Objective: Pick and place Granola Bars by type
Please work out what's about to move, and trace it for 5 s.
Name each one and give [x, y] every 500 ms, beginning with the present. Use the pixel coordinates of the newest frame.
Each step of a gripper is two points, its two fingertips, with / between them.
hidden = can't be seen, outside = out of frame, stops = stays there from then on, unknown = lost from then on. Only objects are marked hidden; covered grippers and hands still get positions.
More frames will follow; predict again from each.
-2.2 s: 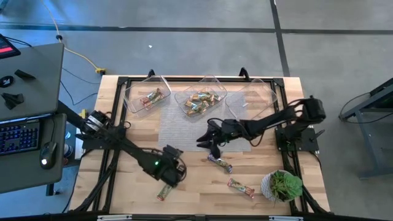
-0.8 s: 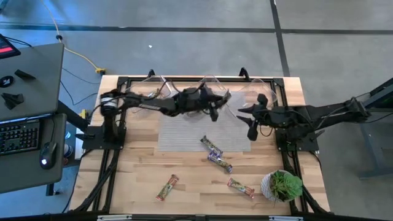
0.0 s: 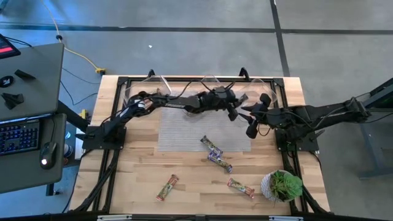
purple granola bar: [211, 145] [211, 145] [211, 145] [211, 145] [211, 145] [211, 146] [210, 146] [211, 144] [222, 128] [245, 103] [245, 104]
robot's left gripper: [240, 101]/[241, 103] [238, 98]/[242, 104] [223, 88]/[226, 96] [204, 75]/[207, 84] [200, 78]/[203, 86] [198, 80]/[201, 88] [198, 80]/[202, 88] [197, 80]/[201, 89] stops
robot's right gripper: [239, 114]/[241, 109] [239, 117]/[241, 113] [237, 128]/[238, 123] [222, 150]/[222, 146] [211, 146]/[212, 142] [208, 145]/[209, 141] [207, 146]/[207, 142] [206, 144]/[207, 144] [223, 119]/[223, 119] [242, 100]/[242, 100] [244, 102]/[244, 102]

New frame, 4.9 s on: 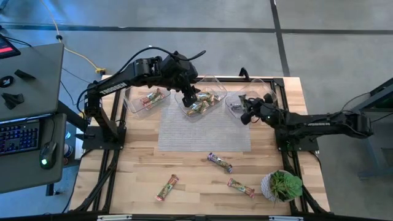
purple granola bar: [246, 103] [243, 107] [239, 112] stops
robot's right gripper: [244, 101]/[244, 101] [242, 102]/[245, 99] [225, 126]/[226, 122] [220, 155]/[220, 151] [217, 165]/[217, 161] [217, 161]/[217, 157] [218, 164]/[219, 159] [218, 164]/[219, 159] [217, 163]/[218, 157] [217, 166]/[219, 159] [218, 166]/[219, 159]

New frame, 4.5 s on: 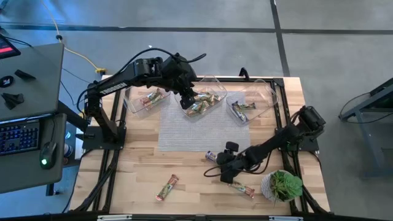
purple granola bar: [218, 160] [218, 161] [226, 149] [244, 120] [257, 97] [254, 100] [251, 103] [249, 105] [250, 105] [250, 105] hidden
robot's left gripper: [194, 86]/[197, 94] [194, 86]/[197, 94] [194, 86]/[197, 94] [194, 86]/[197, 94] [195, 86]/[198, 93] [195, 86]/[198, 93] [195, 86]/[198, 93] [195, 86]/[198, 93] [195, 86]/[198, 93] [189, 95]/[192, 102] [167, 125]/[171, 132]
robot's right gripper: [217, 166]/[219, 159] [218, 166]/[219, 159] [223, 160]/[223, 157] [248, 114]/[250, 111] [255, 99]/[257, 97] [251, 101]/[253, 99] [250, 108]/[251, 106] [251, 107]/[252, 104] [253, 104]/[256, 100] [236, 106]/[238, 100] [233, 120]/[234, 113]

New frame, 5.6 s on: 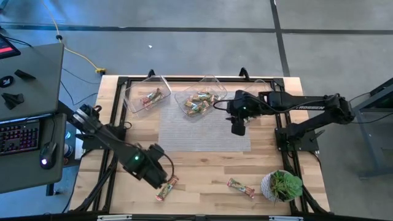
red and green granola bar: [167, 187] [168, 188] [168, 188] [169, 193] [169, 193] [167, 190] [164, 156] [152, 106] [145, 94] [148, 95] [149, 96]
robot's left gripper: [150, 158]/[156, 165] [162, 166]/[168, 172] [169, 177]/[174, 182] [170, 188]/[174, 193] [169, 185]/[173, 191] [170, 186]/[171, 186] [173, 160]/[174, 161] [155, 97]/[156, 97] [140, 89]/[142, 90] [145, 87]/[148, 88] [153, 76]/[156, 77]
robot's right gripper: [226, 119]/[227, 112] [226, 119]/[227, 112] [226, 119]/[227, 112] [224, 117]/[225, 110] [224, 116]/[225, 110] [224, 116]/[225, 110] [223, 116]/[224, 110] [222, 115]/[222, 109] [221, 115]/[222, 109] [221, 115]/[222, 109] [218, 117]/[219, 110]

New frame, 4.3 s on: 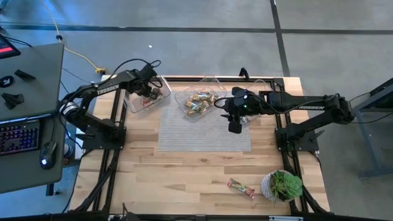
red and green granola bar: [241, 188] [241, 188] [241, 188] hidden hidden hidden hidden [177, 135] [167, 106] [155, 88] [148, 95]
robot's left gripper: [143, 91]/[146, 92] [148, 79]/[152, 80] [160, 81]/[163, 83] [166, 87]/[170, 89] [167, 88]/[171, 90] [167, 89]/[171, 92] [167, 89]/[170, 92] [149, 82]/[152, 84] [138, 79]/[142, 82] stops
robot's right gripper: [221, 115]/[222, 109] [219, 113]/[219, 107] [227, 157]/[226, 151] [241, 183]/[241, 175] [238, 188]/[239, 179] [239, 191]/[240, 182] [237, 186]/[238, 183] [189, 150]/[189, 146] [164, 88]/[165, 85] [152, 87]/[153, 85] [150, 93]/[152, 88]

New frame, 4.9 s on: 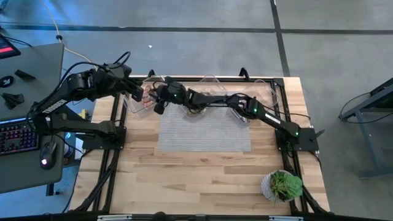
robot's left gripper: [139, 80]/[142, 82] [140, 82]/[144, 84] [126, 85]/[130, 87] [137, 102]/[138, 106] [149, 107]/[150, 111] [152, 107]/[153, 111] [153, 107]/[154, 111] [156, 112]/[157, 115] stops
robot's right gripper: [150, 93]/[152, 89] [148, 93]/[151, 87] [177, 95]/[177, 86] [219, 109]/[219, 101] [244, 120]/[244, 112] [254, 122]/[254, 114] [251, 121]/[251, 114] [247, 125]/[247, 118] stops

